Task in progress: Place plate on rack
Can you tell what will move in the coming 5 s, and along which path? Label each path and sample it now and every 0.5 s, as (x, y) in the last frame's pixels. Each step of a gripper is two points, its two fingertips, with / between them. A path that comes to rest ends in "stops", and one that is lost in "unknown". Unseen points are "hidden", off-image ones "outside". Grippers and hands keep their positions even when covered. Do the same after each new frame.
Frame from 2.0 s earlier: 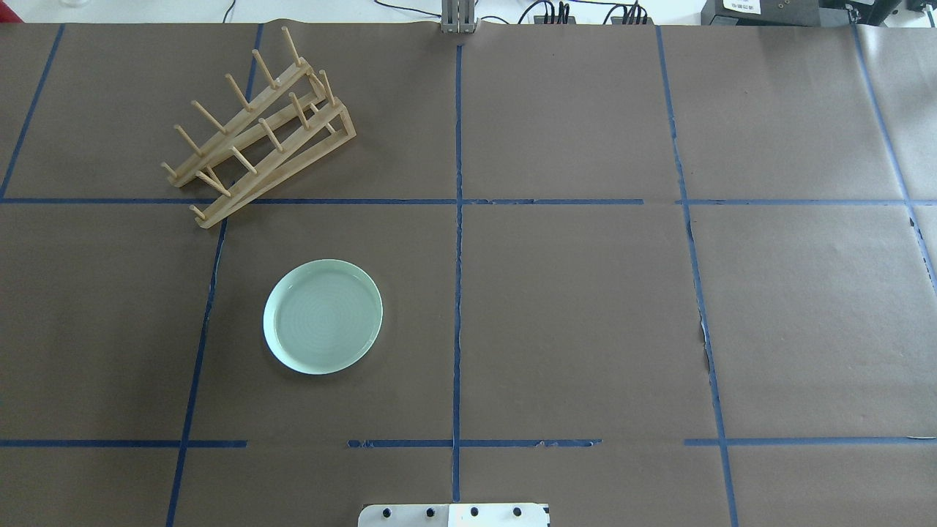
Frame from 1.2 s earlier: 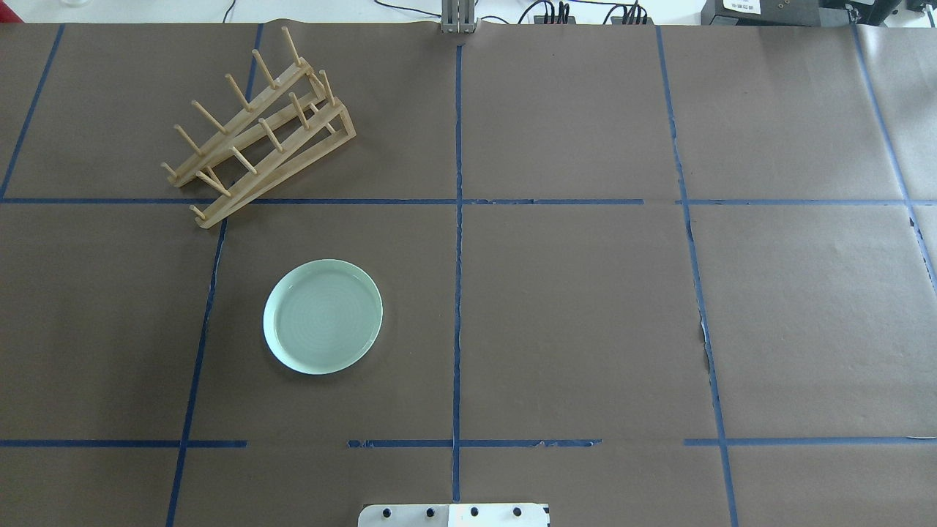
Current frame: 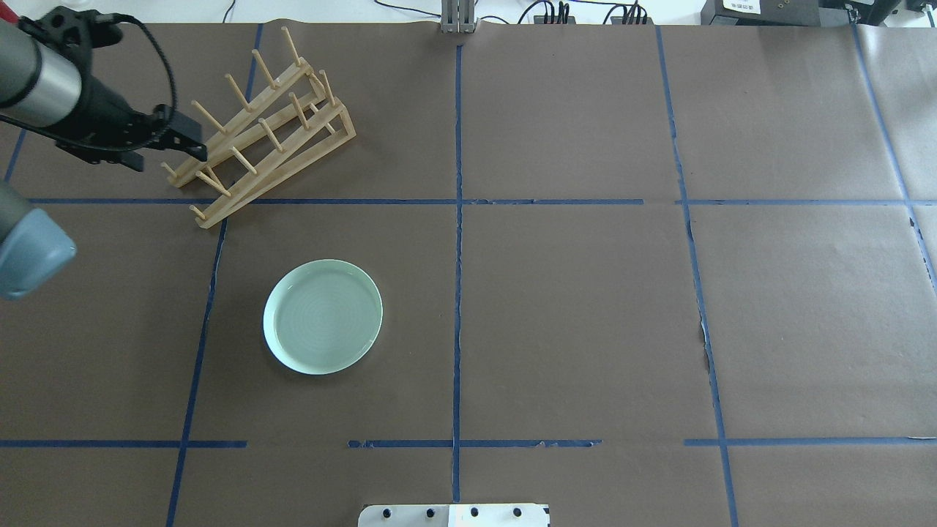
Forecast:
pale green plate: (324, 316) (324, 316) (324, 316) (324, 316) (324, 316) (324, 316) (326, 308) (335, 283) (342, 240) (327, 127) (290, 50)
robot's left gripper: (146, 166)/(205, 158) (284, 234)/(342, 219) (336, 272)/(389, 257) (347, 286)/(393, 275) (354, 293)/(391, 284) (357, 300)/(389, 293) (369, 299)/(388, 295) (378, 293)/(379, 293) (388, 215)/(390, 214) (359, 65)/(360, 65) outside

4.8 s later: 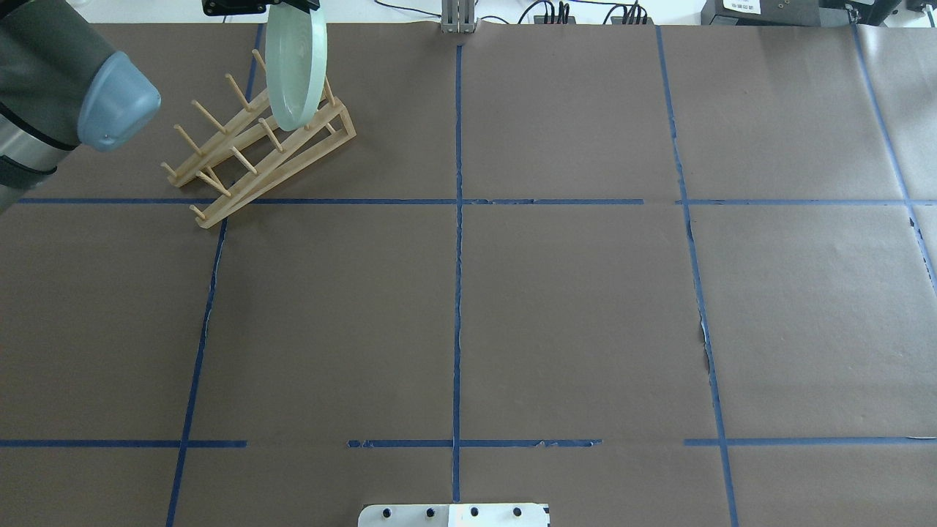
pale green plate: (296, 62) (278, 23) (266, 0) (264, 3) (272, 14) (279, 25) (285, 50) (292, 61) stops
robot's left gripper: (315, 2)/(316, 1) outside outside outside outside outside (279, 11)/(280, 10) (279, 26)/(280, 19) (265, 54)/(283, 14) (193, 109)/(233, 81) (41, 159)/(93, 161)

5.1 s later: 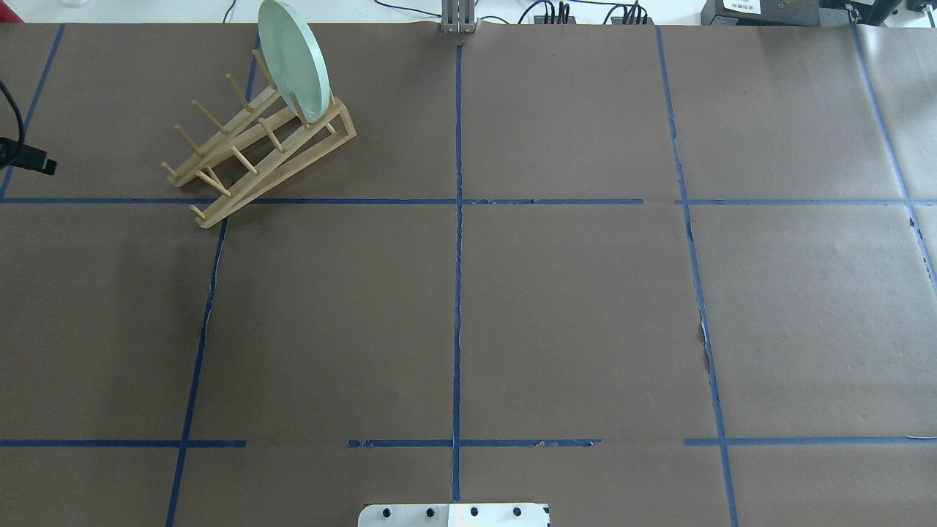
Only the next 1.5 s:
robot's left gripper: (3, 160)/(57, 168) outside outside outside

